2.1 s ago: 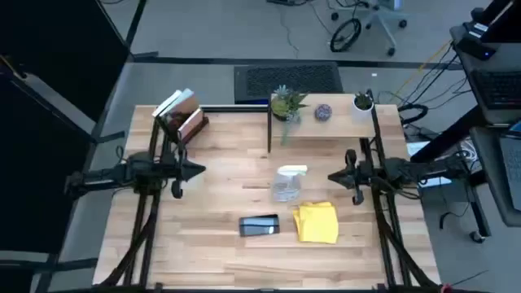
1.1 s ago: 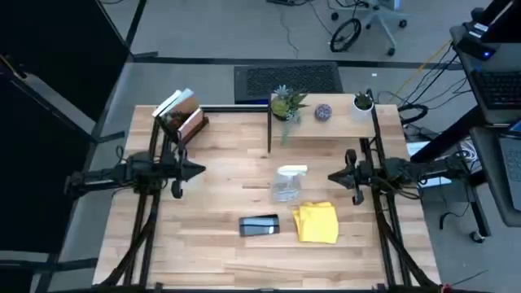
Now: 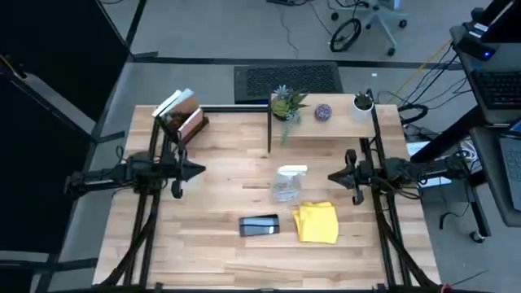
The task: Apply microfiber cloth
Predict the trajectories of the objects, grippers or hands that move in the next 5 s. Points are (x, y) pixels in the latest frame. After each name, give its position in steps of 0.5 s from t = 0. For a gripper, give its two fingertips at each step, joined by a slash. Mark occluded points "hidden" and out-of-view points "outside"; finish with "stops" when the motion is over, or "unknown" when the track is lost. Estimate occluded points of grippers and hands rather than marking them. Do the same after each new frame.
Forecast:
left gripper: (206, 168)/(206, 169) (206, 168)/(206, 169) (206, 168)/(206, 169) (206, 168)/(206, 169) (206, 168)/(206, 169) (206, 167)/(206, 169) (206, 166)/(206, 167) (208, 168)/(208, 169) (221, 183)/(220, 186) (231, 215)/(229, 218) (243, 220)/(237, 232)
right gripper: (327, 176)/(327, 178) (327, 176)/(327, 178) (327, 176)/(327, 178) (327, 176)/(327, 178) (327, 176)/(327, 178) (327, 176)/(327, 178) (327, 176)/(327, 178) (327, 176)/(327, 178) (328, 177)/(328, 179) (328, 185)/(328, 186) (322, 201)/(322, 204)

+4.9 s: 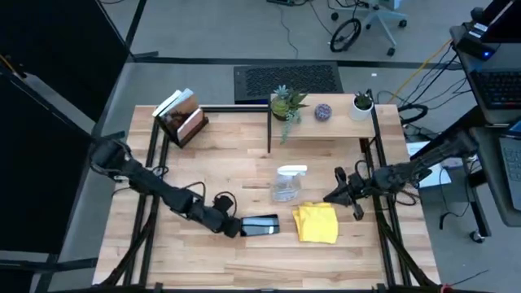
smartphone: (259, 225) (259, 225) (259, 225) (260, 225) (258, 225) (256, 224) (255, 226) (258, 227) (265, 229) (275, 224) (286, 218)
left gripper: (243, 221)/(237, 232) (243, 218)/(239, 230) (244, 216)/(239, 229) (247, 217)/(245, 232) (247, 218)/(245, 233) (245, 220)/(242, 233) (244, 224)/(242, 234) (246, 227)/(245, 235) (253, 226)/(252, 233) (253, 220)/(253, 227) (252, 212)/(253, 220)
right gripper: (323, 199)/(323, 201) (317, 212)/(317, 214) (296, 219)/(296, 221) (285, 222)/(285, 225) (278, 224)/(278, 226) (277, 224)/(277, 226) (278, 224)/(278, 227) (277, 223)/(278, 228) (272, 218)/(274, 230) (281, 214)/(282, 226) (294, 212)/(295, 220)

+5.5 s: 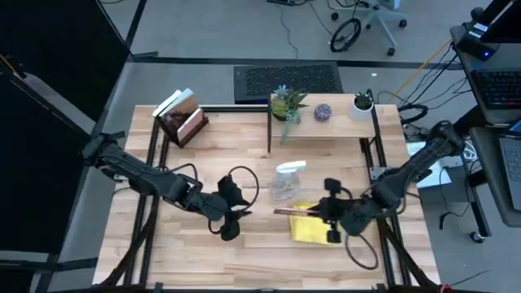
smartphone: (296, 212) (319, 196) (311, 190) (307, 195) (309, 190) (312, 184) stops
clear spray bottle: (287, 181) (287, 181) (286, 187) (282, 198) stops
left gripper: (250, 203)/(252, 212) (265, 179)/(265, 190) (276, 183)/(273, 191) (271, 201)/(270, 210) (257, 185)/(260, 194) (269, 171)/(270, 190) (273, 164)/(273, 186) (274, 171)/(271, 199) (269, 174)/(269, 199) (272, 173)/(271, 195) (284, 177)/(279, 200)
right gripper: (307, 209)/(307, 214) (328, 200)/(326, 204) (321, 194)/(318, 198) (311, 195)/(309, 199) (318, 190)/(317, 195) (321, 184)/(319, 189) stops

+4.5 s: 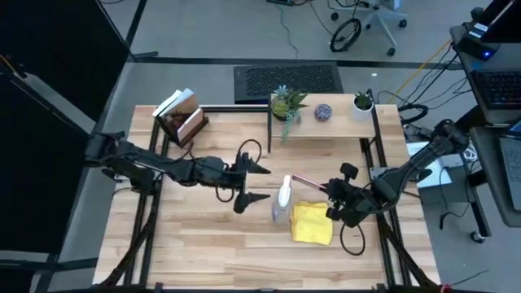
smartphone: (312, 184) (311, 184) (310, 184) (309, 184) (306, 176) (302, 168) (294, 164) (290, 162) (296, 160) (308, 159) (311, 175)
left gripper: (272, 173)/(271, 195) (284, 177)/(279, 200) (286, 176)/(281, 201) (288, 175)/(282, 201) (289, 177)/(283, 203) (289, 179)/(283, 205) (289, 181)/(283, 204) (289, 182)/(283, 203) (285, 180)/(280, 202) (278, 176)/(276, 199) (270, 175)/(270, 198)
right gripper: (321, 185)/(319, 190) (321, 185)/(319, 190) (320, 185)/(318, 190) (319, 185)/(317, 190) (316, 177)/(314, 181) (312, 169)/(310, 174) (303, 163)/(301, 168) (297, 159)/(296, 165) (305, 157)/(303, 164) (318, 156)/(316, 163) (321, 172)/(320, 178)

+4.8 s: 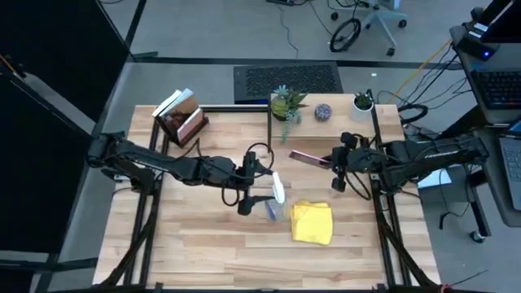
smartphone: (311, 160) (312, 197) (309, 237) (281, 246) (271, 248) (268, 246) (267, 245) (267, 246) (268, 248) (267, 248) hidden
yellow microfiber cloth: (312, 223) (312, 223) (312, 223) (312, 223) (312, 223) (312, 223) (312, 223) (310, 223) (308, 228) (303, 241) (290, 240)
left gripper: (276, 173)/(275, 197) (260, 178)/(263, 200) (247, 185)/(252, 203) (246, 222)/(248, 243) (246, 235)/(247, 256) (246, 236)/(247, 257) (248, 234)/(249, 254) (252, 235)/(252, 255) (256, 239)/(256, 259) stops
right gripper: (321, 158)/(319, 164) (322, 193)/(320, 199) (317, 230)/(317, 235) (292, 238)/(291, 245) (283, 241)/(281, 249) (278, 236)/(279, 245) (287, 230)/(289, 242) (299, 226)/(300, 237) (306, 230)/(306, 234) (304, 239)/(304, 243) (290, 239)/(290, 243)

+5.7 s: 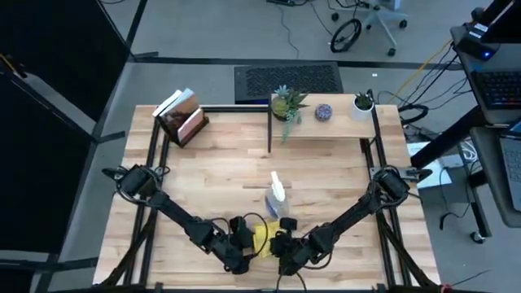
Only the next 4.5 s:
yellow microfiber cloth: (270, 239) (269, 240) (267, 241) (272, 243) (271, 243) (265, 239) (291, 240) (267, 246) (264, 243) (288, 239)
right gripper: (270, 240)/(270, 244) (269, 241)/(269, 245) (268, 242)/(268, 246) (274, 242)/(274, 246) (273, 243)/(273, 247) (266, 241)/(266, 245) (287, 243)/(287, 247) (265, 245)/(265, 249) (263, 243)/(263, 247) (283, 242)/(283, 246)

